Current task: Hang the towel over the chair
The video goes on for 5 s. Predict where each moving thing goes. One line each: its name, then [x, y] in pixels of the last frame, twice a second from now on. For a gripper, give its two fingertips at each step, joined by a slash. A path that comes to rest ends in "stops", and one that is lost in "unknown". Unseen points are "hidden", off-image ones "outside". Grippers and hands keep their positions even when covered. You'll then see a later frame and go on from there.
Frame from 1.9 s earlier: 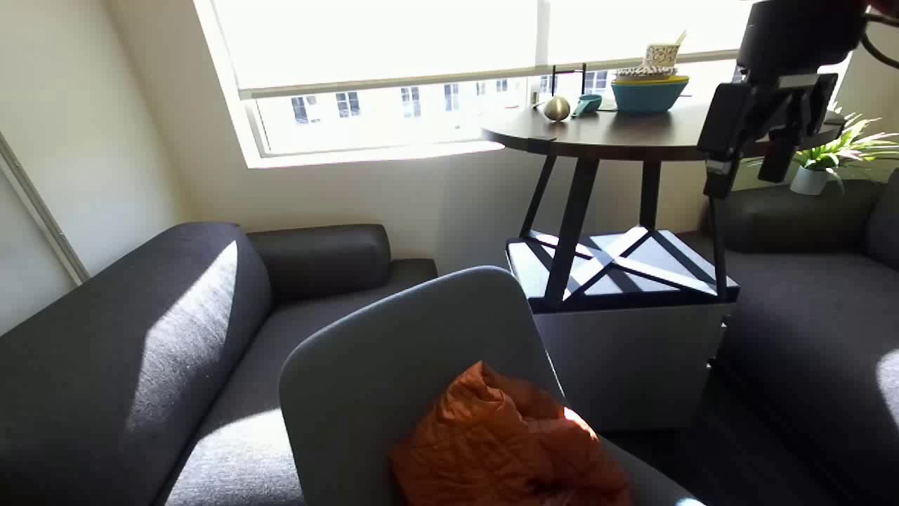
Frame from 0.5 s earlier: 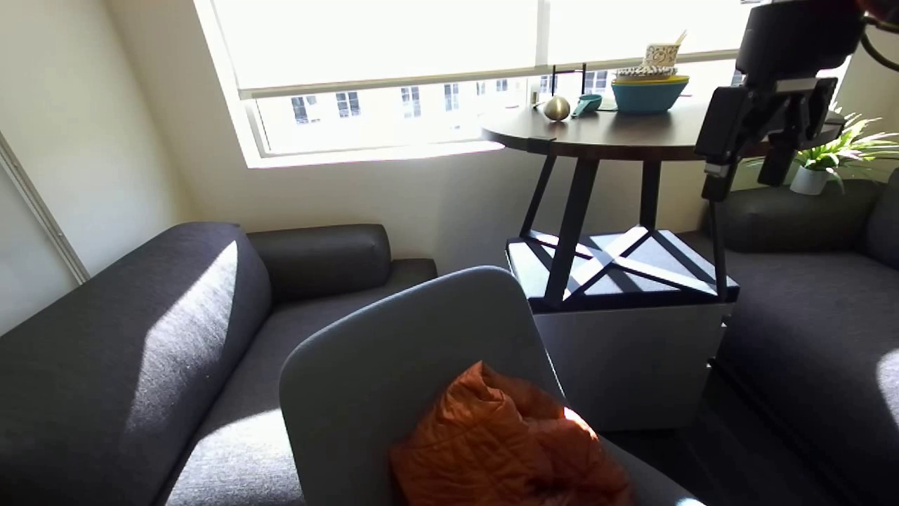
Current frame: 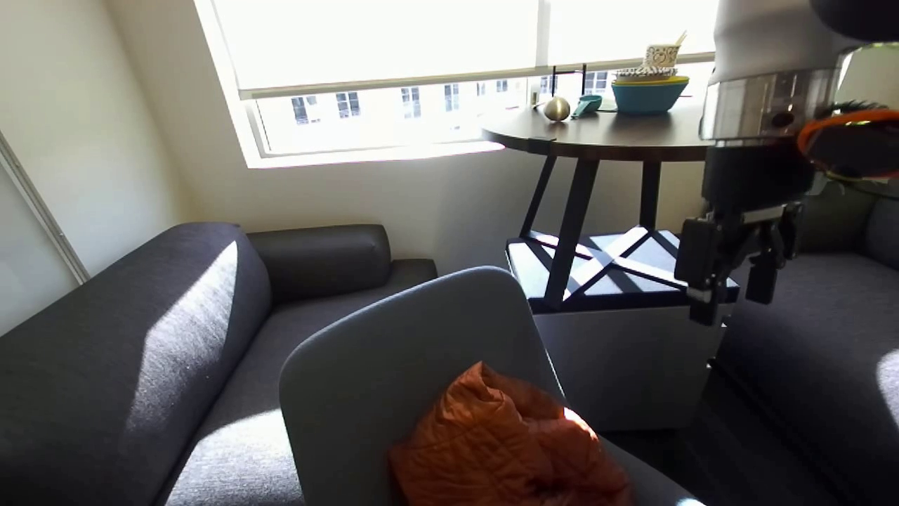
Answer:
gripper: [756, 299]/[703, 318] [741, 416]/[671, 432] [722, 433]/[647, 440] [669, 436]/[594, 411] outside/[583, 497] outside/[534, 477] outside/[536, 482] outside/[529, 487] outside outside outside

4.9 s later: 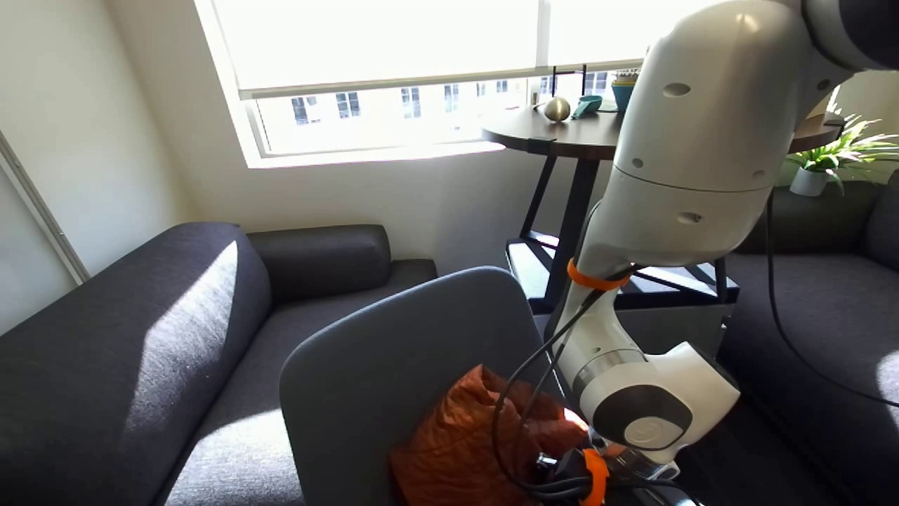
orange towel: [506, 454] [502, 450] [499, 445] [498, 438] [480, 423] [428, 365] [386, 310] [387, 314] [393, 349] [409, 358] [405, 342]
gripper: outside [508, 505]/[507, 503] [486, 400]/[485, 399] [499, 398]/[498, 396] [426, 332]/[425, 331] [352, 138]/[351, 136] outside [288, 17]/[286, 15] [310, 107]/[309, 106] [366, 118]/[365, 118] [339, 102]/[339, 102]

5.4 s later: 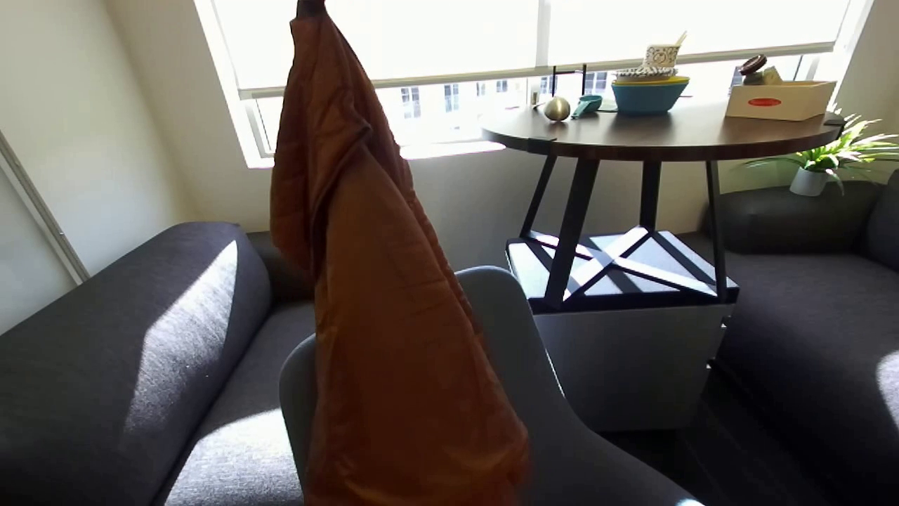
orange towel: [393, 306] [393, 285] [398, 271] [423, 292] [428, 304] [435, 330] [441, 350] [437, 326] [429, 285] [428, 285] [442, 354]
gripper: [311, 4]/[311, 5] outside outside [367, 17]/[368, 19] [367, 29]/[368, 31] [365, 116]/[366, 117] [358, 140]/[359, 141] [345, 104]/[346, 105] [336, 20]/[337, 22] [325, 14]/[326, 16] [337, 152]/[338, 153]

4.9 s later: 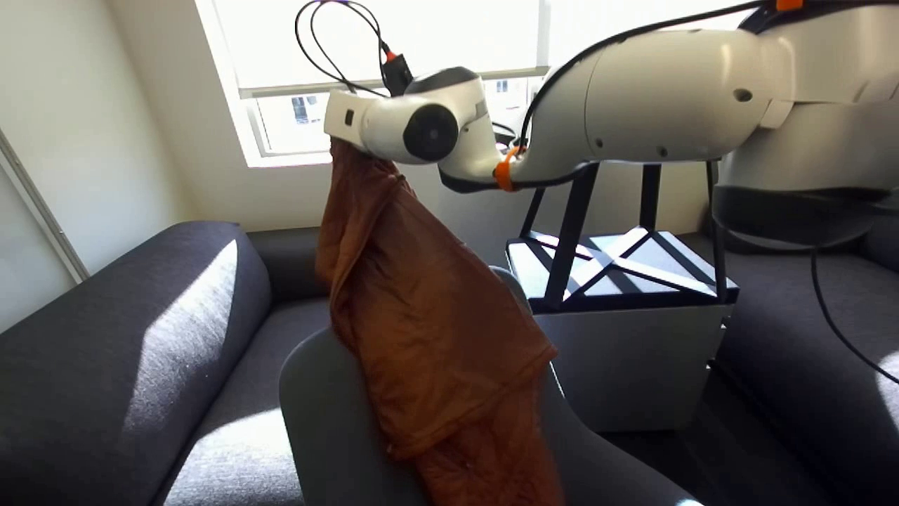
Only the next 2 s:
orange towel: [441, 349] [446, 368] [448, 373] stops
gripper: [335, 125]/[336, 126] [344, 201]/[345, 202] [331, 185]/[346, 200] [274, 95]/[305, 140] outside/[250, 27]

